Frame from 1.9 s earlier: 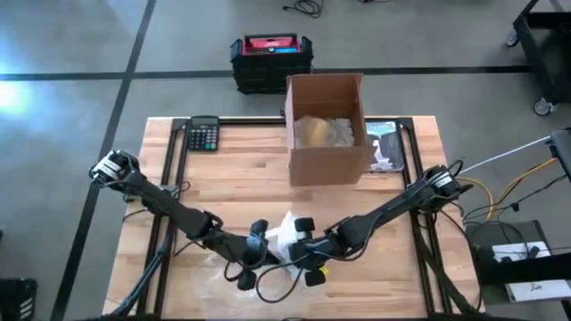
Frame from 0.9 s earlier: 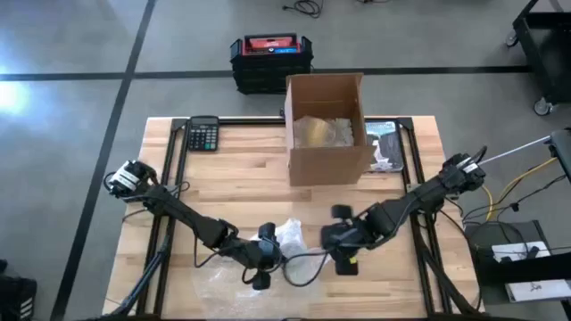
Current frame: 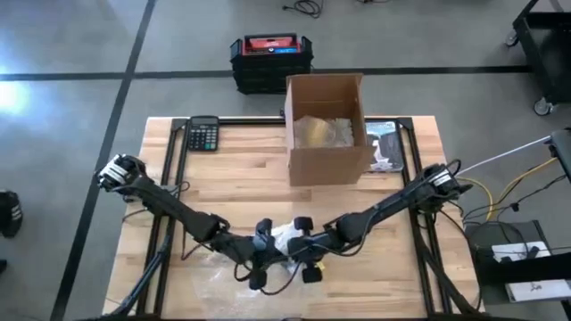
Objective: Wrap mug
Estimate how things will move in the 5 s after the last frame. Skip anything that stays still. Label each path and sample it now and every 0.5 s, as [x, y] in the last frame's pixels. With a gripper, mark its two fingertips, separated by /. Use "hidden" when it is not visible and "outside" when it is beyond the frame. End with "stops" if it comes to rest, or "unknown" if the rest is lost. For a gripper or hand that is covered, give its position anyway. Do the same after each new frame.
right gripper: [283, 243]/[284, 254] [283, 246]/[284, 251] [290, 231]/[291, 235] [280, 253]/[282, 258] [279, 258]/[281, 263] [281, 254]/[283, 261] [282, 251]/[283, 261] [279, 255]/[281, 262] stops

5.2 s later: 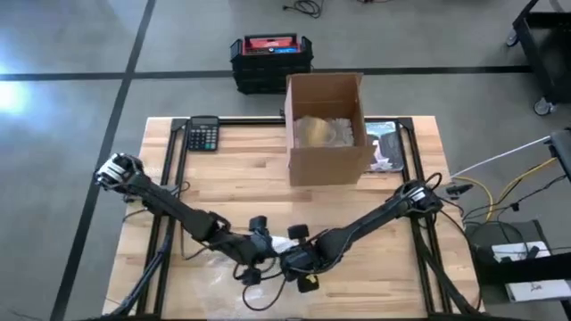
clear bubble wrap sheet: [253, 277] [253, 277] [253, 276] [256, 271] [266, 268] [276, 267] [277, 265] [280, 264] [280, 260] stops
left gripper: [278, 250]/[276, 260] [250, 256]/[250, 269] [227, 260]/[229, 273] [231, 258]/[232, 262] [254, 253]/[254, 257] [281, 247]/[281, 251] [283, 247]/[283, 251] [281, 244]/[280, 255] [256, 238]/[255, 250] [260, 240]/[259, 251] [272, 243]/[271, 255]

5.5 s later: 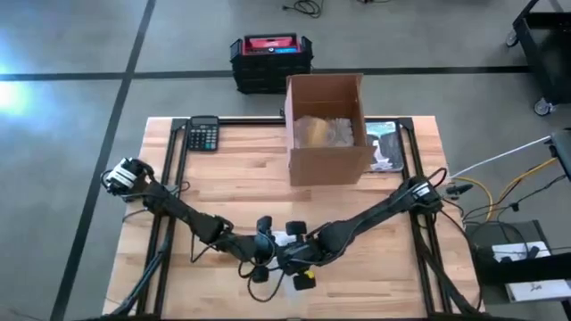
left gripper: [285, 246]/[283, 258] [280, 255]/[279, 262] [280, 262]/[279, 266] [285, 254]/[284, 258] [285, 249]/[284, 252] [278, 239]/[277, 243] [281, 239]/[281, 242] [291, 254]/[290, 258] [289, 252]/[288, 258] [287, 249]/[285, 260] [287, 261]/[285, 267]

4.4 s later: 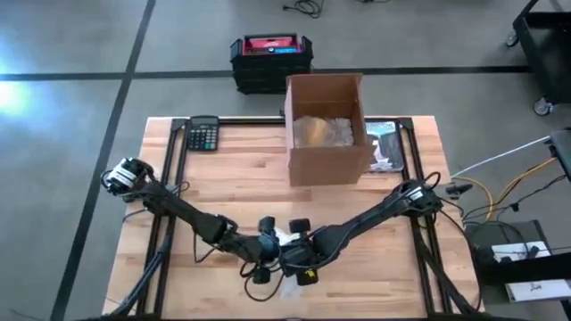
left gripper: [286, 247]/[285, 259] [287, 259]/[285, 266] [291, 257]/[290, 261] [294, 254]/[293, 258] [290, 254]/[288, 261] [287, 253]/[285, 259] [283, 251]/[282, 256] [285, 251]/[284, 256] [284, 251]/[283, 256] [279, 246]/[278, 254] [276, 240]/[275, 243]

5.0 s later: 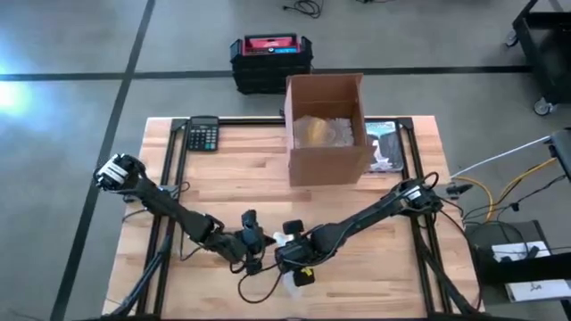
right gripper: [272, 253]/[273, 259] [273, 252]/[275, 258] [275, 250]/[276, 257] [275, 249]/[277, 257] [273, 252]/[274, 258] [273, 253]/[274, 259] [275, 254]/[277, 263] [277, 259]/[280, 269] [271, 258]/[274, 266] [272, 255]/[274, 261] [273, 253]/[275, 259]

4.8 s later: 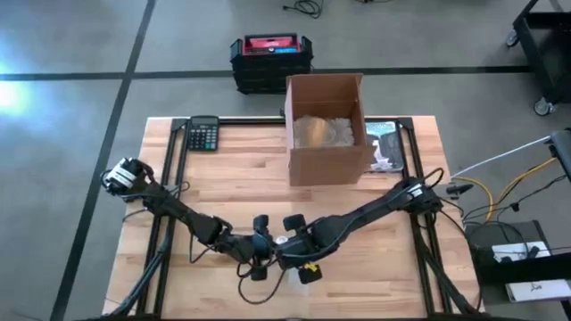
clear bubble wrap sheet: [291, 261] [293, 259] [293, 257] [293, 256] [293, 255] [293, 255] [293, 254] [290, 250] [287, 244] [293, 237] [296, 234]
white mug: [289, 251] [291, 251] [291, 251] [291, 251] [291, 251] [291, 251] [291, 251] [289, 246] [286, 241] [292, 235] [296, 232]
left gripper: [285, 246]/[284, 250] [285, 246]/[284, 250] [285, 247]/[284, 250] [285, 247]/[284, 251] [285, 248]/[284, 252] [285, 250]/[284, 254] [285, 252]/[284, 256] [278, 244]/[277, 249] [269, 235]/[268, 240] [282, 238]/[281, 245] [291, 245]/[289, 253]
right gripper: [273, 251]/[275, 258] [272, 254]/[275, 261] [272, 256]/[274, 263] [272, 259]/[274, 264] [276, 259]/[279, 264] [280, 261]/[285, 265] [284, 263]/[291, 266] [284, 259]/[291, 261] [284, 253]/[289, 255] [285, 247]/[291, 248] [288, 245]/[294, 247]

